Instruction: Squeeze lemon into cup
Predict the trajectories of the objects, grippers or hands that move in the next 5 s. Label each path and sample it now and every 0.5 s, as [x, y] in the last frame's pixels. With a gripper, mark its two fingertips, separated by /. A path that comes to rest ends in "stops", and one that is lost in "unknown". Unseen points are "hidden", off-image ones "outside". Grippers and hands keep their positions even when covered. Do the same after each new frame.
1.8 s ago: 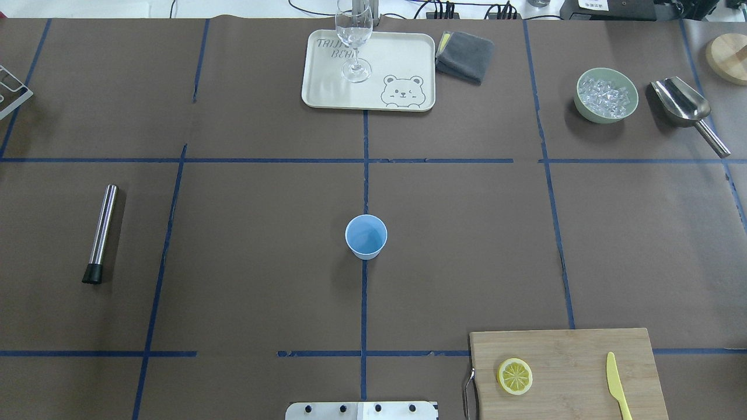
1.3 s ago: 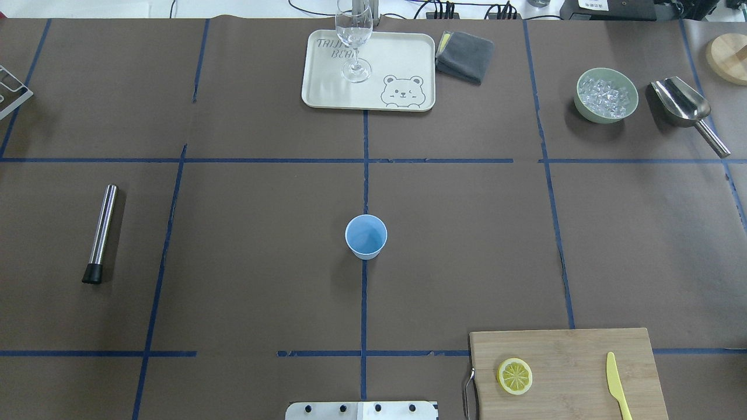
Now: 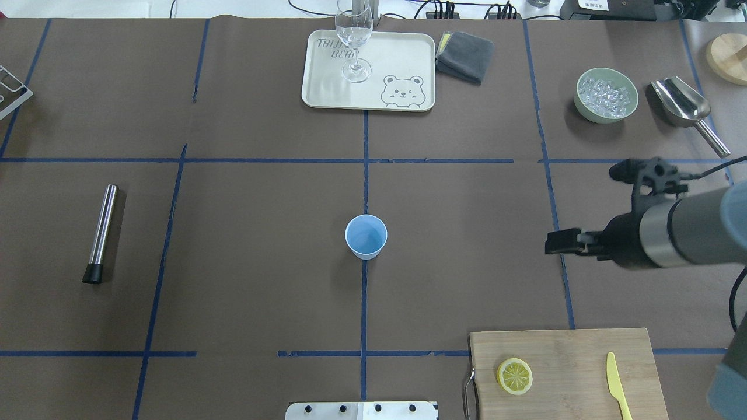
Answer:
robot's right gripper: [549, 248]/[597, 253] [498, 326]/[549, 323] [472, 347]/[521, 342] [482, 353]/[530, 349] [488, 360]/[536, 356] [490, 366]/[537, 362] [489, 368]/[537, 364] [492, 369]/[529, 366] [495, 369]/[527, 366] [490, 373]/[534, 369] [490, 378]/[536, 374]

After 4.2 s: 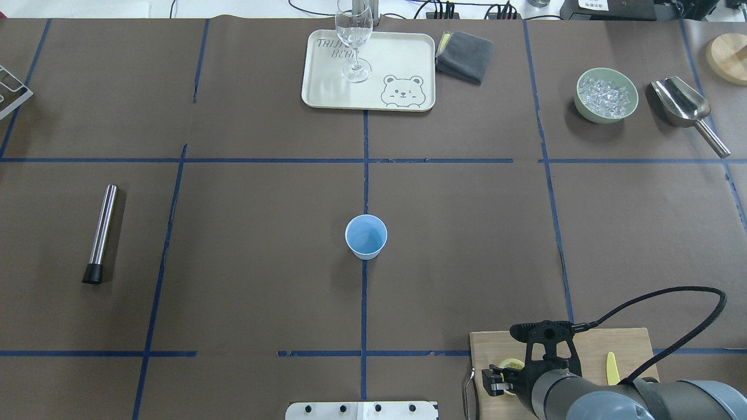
yellow lemon slice: [515, 376] [513, 375] [512, 375] [512, 375] [512, 374] [512, 372] [515, 356] [512, 335] [490, 293] hidden hidden
robot's right gripper: [495, 370]/[528, 367] [489, 375]/[535, 371] [491, 378]/[536, 375] [491, 381]/[536, 377] [494, 380]/[531, 376] [497, 376]/[529, 373] [498, 363]/[529, 362] [500, 343]/[520, 343] [470, 294]/[489, 297] [409, 245]/[427, 249] [362, 226]/[379, 229]

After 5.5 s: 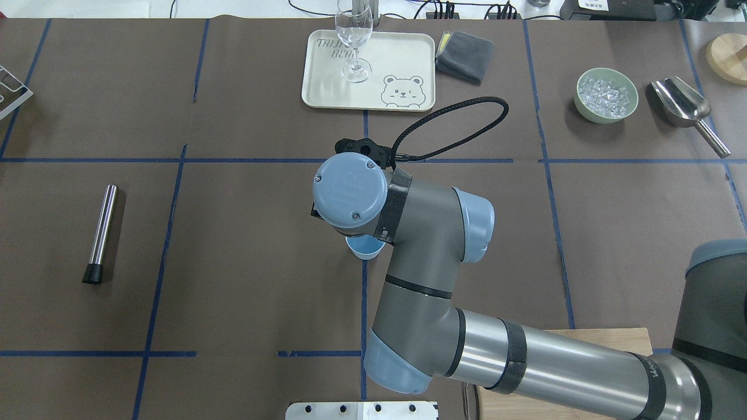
robot's left gripper: outside outside outside outside outside outside outside/[6, 150] [27, 160]/[74, 158] [65, 189]/[108, 189] [77, 202]/[118, 203] [84, 211]/[124, 212]
robot's right gripper: [347, 222]/[364, 225] [347, 225]/[364, 228] [353, 231]/[371, 235] [354, 231]/[376, 235] [345, 221]/[387, 230] [375, 207]/[424, 217] [452, 182]/[503, 188] [543, 149]/[595, 148] [629, 125]/[681, 122] [644, 119]/[695, 118] [646, 118]/[697, 117]

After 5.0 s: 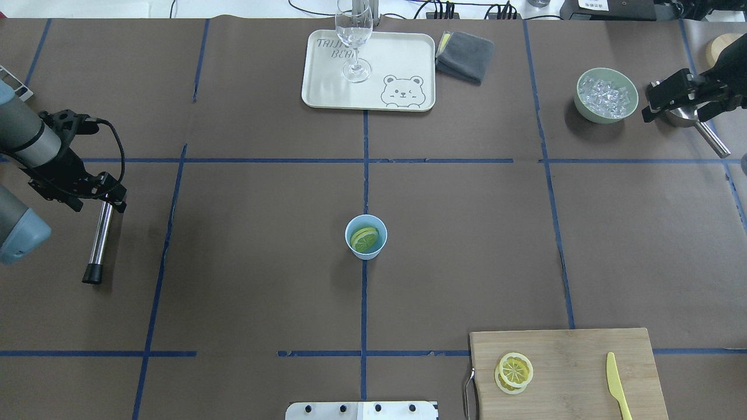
steel muddler with black tip: [103, 234] [103, 234] [103, 234] [101, 233] [100, 231] [100, 193] [131, 134] [177, 77] [237, 74] [274, 67] [288, 82]
robot's left gripper: [84, 211]/[124, 213] [82, 211]/[123, 213] [84, 213]/[125, 215] [93, 216]/[121, 217] [103, 215]/[115, 216] [102, 177]/[115, 179] [106, 92]/[122, 96] [173, 56]/[190, 61] [233, 49]/[249, 55] [269, 45]/[286, 51] [288, 47]/[306, 52]
robot's right gripper: [646, 118]/[697, 117] [646, 119]/[698, 118] [646, 119]/[697, 118] [646, 118]/[697, 117] [645, 118]/[696, 117] [646, 119]/[697, 118] [644, 122]/[695, 122] [642, 124]/[692, 126] [648, 124]/[698, 126] [735, 110]/outside outside

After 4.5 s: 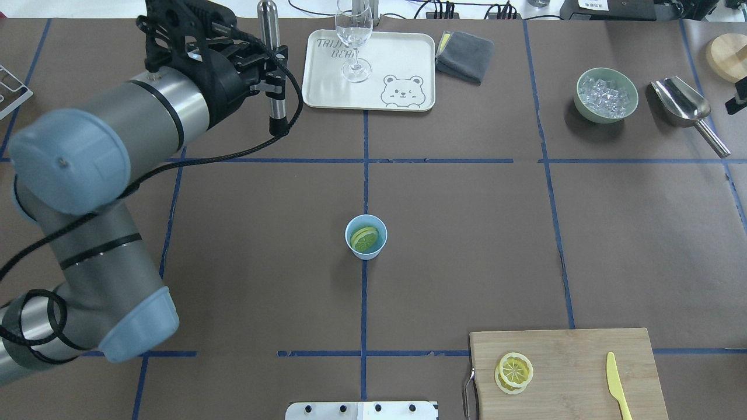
steel muddler with black tip: [273, 66] [288, 81] [303, 96] [329, 149] [352, 176] [361, 193] [366, 207] [367, 211] [368, 214] [369, 217] [372, 199]
robot's left gripper: [268, 44]/[285, 50] [288, 47]/[306, 52] [299, 76]/[317, 80] [325, 140]/[342, 145] [342, 150]/[358, 155] [352, 165]/[369, 171] [361, 185]/[377, 191] [363, 199]/[378, 205] [364, 204]/[378, 211] [367, 201]/[382, 207] [370, 180]/[386, 188]
robot's right gripper: [732, 110]/outside outside outside outside outside stops

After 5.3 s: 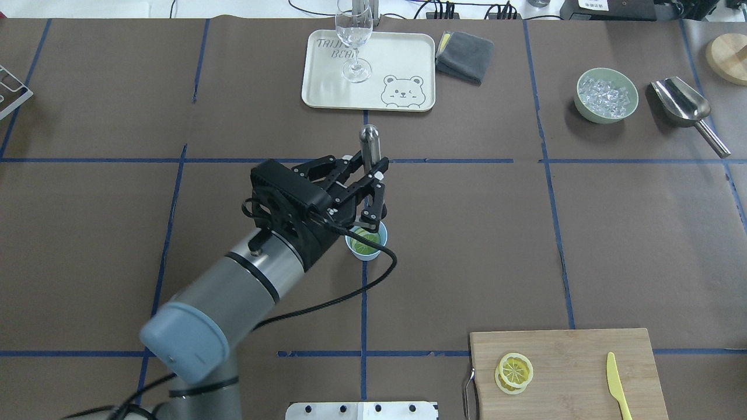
steel muddler with black tip: [373, 173] [298, 190] [211, 187] [148, 190] [111, 204] [92, 220] [112, 225] [124, 234] stops
robot's left gripper: [369, 152]/[385, 161] [305, 159]/[316, 171] [228, 171]/[238, 181] [143, 158]/[155, 163] [110, 181]/[124, 184] [94, 197]/[109, 199] [114, 202]/[129, 204] [131, 214]/[145, 216] [126, 215]/[140, 217] [123, 215]/[137, 217] [106, 209]/[152, 215]

